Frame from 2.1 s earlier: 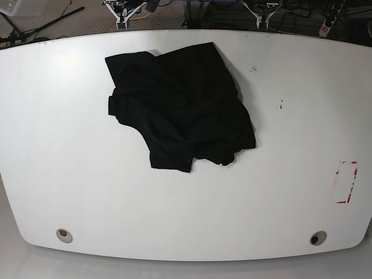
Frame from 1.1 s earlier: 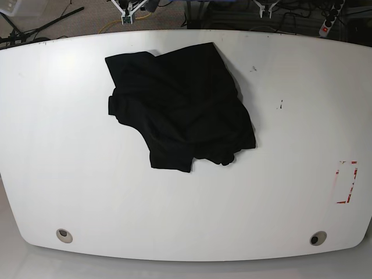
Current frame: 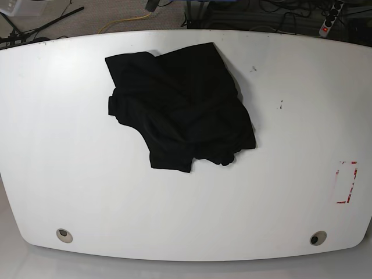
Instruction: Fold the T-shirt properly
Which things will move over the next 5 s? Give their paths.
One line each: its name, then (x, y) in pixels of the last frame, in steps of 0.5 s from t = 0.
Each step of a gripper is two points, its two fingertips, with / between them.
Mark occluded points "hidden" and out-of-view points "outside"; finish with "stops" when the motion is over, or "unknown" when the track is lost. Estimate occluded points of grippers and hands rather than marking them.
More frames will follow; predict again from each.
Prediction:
black T-shirt: (184, 106) (184, 106) (184, 106) (184, 106) (184, 106) (184, 106) (184, 106) (184, 105) (182, 107) (172, 113) (164, 117)
robot's left gripper: outside (300, 4)/(286, 1) (303, 32)/(288, 29) (291, 65)/(277, 61) (290, 72)/(276, 66) (302, 77)/(288, 72) (303, 75)/(289, 70) (301, 78)/(288, 73) (295, 93)/(281, 88) (265, 101)/(253, 94) (254, 97)/(242, 89)
robot's right gripper: outside outside (121, 30)/(114, 31) (122, 69)/(115, 69) (128, 107)/(111, 107) (121, 128)/(105, 125) (123, 128)/(107, 125) (137, 120)/(133, 120) (135, 134)/(134, 134) (113, 157)/(112, 157) (85, 186)/(84, 186)

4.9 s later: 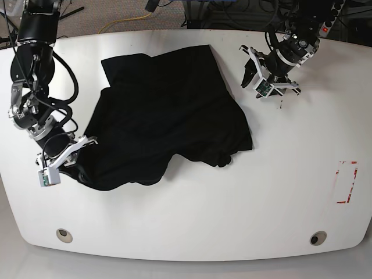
black T-shirt: (164, 117) (163, 117) (158, 119) (154, 120) (153, 122) (153, 122) (153, 122) (152, 122) (149, 123) (145, 123) (159, 127)
robot's left gripper: (256, 95)/(244, 87) (265, 117)/(241, 108) (251, 131)/(228, 121) (233, 131)/(213, 118) (216, 127)/(216, 127) (250, 123)/(249, 122) (251, 144)/(232, 134) (230, 143)/(213, 130) (219, 144)/(202, 132) (203, 137)/(202, 137) (241, 145)/(240, 144)
robot's right gripper: (89, 183)/(88, 183) (89, 178)/(88, 178) (89, 178)/(88, 179) (89, 176)/(88, 177) (89, 174)/(88, 175) (89, 174)/(88, 174) (93, 172)/(92, 173) stops

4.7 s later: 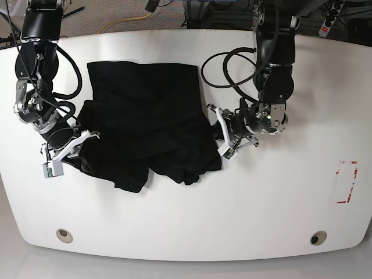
black T-shirt: (147, 124) (170, 130) (177, 149) (160, 196) (154, 201) (155, 195) (155, 194) (155, 194) (161, 193) (165, 186) (156, 179)
robot's left gripper: (214, 139)/(213, 139) (256, 147)/(255, 146) (280, 179)/(279, 178) (320, 232)/(319, 231) (322, 212)/(321, 211) (306, 193)/(287, 185) (314, 183)/(296, 184) (316, 178)/(298, 181) (322, 180)/(304, 184) (322, 183)/(303, 186) (259, 169)/(239, 160)
robot's right gripper: (92, 172)/(91, 172) (92, 172)/(91, 172) (76, 207)/(75, 207) (59, 275)/(58, 275) (57, 250)/(56, 250) (65, 221)/(64, 221) (68, 212)/(67, 212) (69, 211)/(68, 211) (78, 195)/(77, 195) (78, 142)/(77, 142) (79, 132)/(78, 132)

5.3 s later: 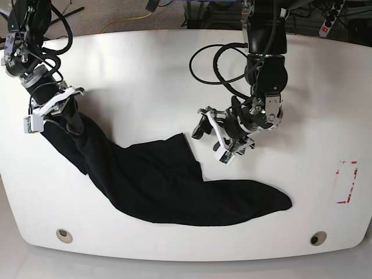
black T-shirt: (156, 179) (156, 179) (156, 180) (156, 180) (156, 179) (156, 179) (157, 179) (160, 179) (163, 178) (176, 165) (191, 145)
robot's left gripper: (213, 153)/(195, 143) (188, 148)/(172, 140) (177, 161)/(160, 156) (158, 145)/(156, 144) (196, 122)/(195, 121) (203, 143)/(189, 135) (195, 156)/(179, 154) (182, 160)/(167, 160) (184, 158)/(183, 158) (219, 134)/(218, 134) (224, 98)/(221, 96)

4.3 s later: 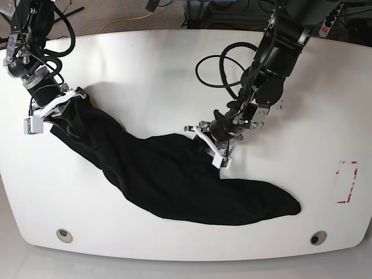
black T-shirt: (170, 174) (184, 154) (198, 134) (209, 119) stops
robot's left gripper: (201, 151)/(200, 151) (226, 108)/(225, 108) (236, 101)/(221, 90) (292, 124)/(276, 114) (366, 117)/(352, 119) outside/(366, 107) (367, 111)/(355, 113) (358, 106)/(346, 109) (355, 107)/(342, 109) (353, 110)/(341, 113) (344, 119)/(337, 120)
robot's right gripper: (79, 136)/(78, 136) (79, 134)/(78, 135) (81, 131)/(80, 131) (83, 130)/(82, 130) (85, 131)/(85, 131) (86, 131)/(85, 131) (86, 131)/(85, 131) (86, 131)/(85, 131) stops

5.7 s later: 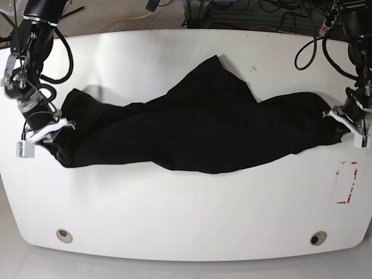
black T-shirt: (202, 126) (186, 162) (213, 222) (216, 222) (205, 179) (198, 145) (196, 122) (194, 112) (193, 108) stops
robot's left gripper: (338, 145)/(337, 145) (360, 205)/(359, 205) outside outside (367, 179)/(367, 179) (363, 131)/(362, 131) (365, 100)/(364, 99) (369, 88)/(368, 88) (369, 89)/(368, 89) (368, 89)/(367, 88) (363, 90)/(363, 90)
robot's right gripper: (65, 164)/(64, 164) (45, 223)/(44, 223) outside outside (42, 189)/(41, 188) (61, 123)/(60, 123) (66, 96)/(65, 95) (76, 86)/(63, 85) (92, 97)/(77, 98) (117, 118)/(101, 119) (124, 119)/(109, 120)

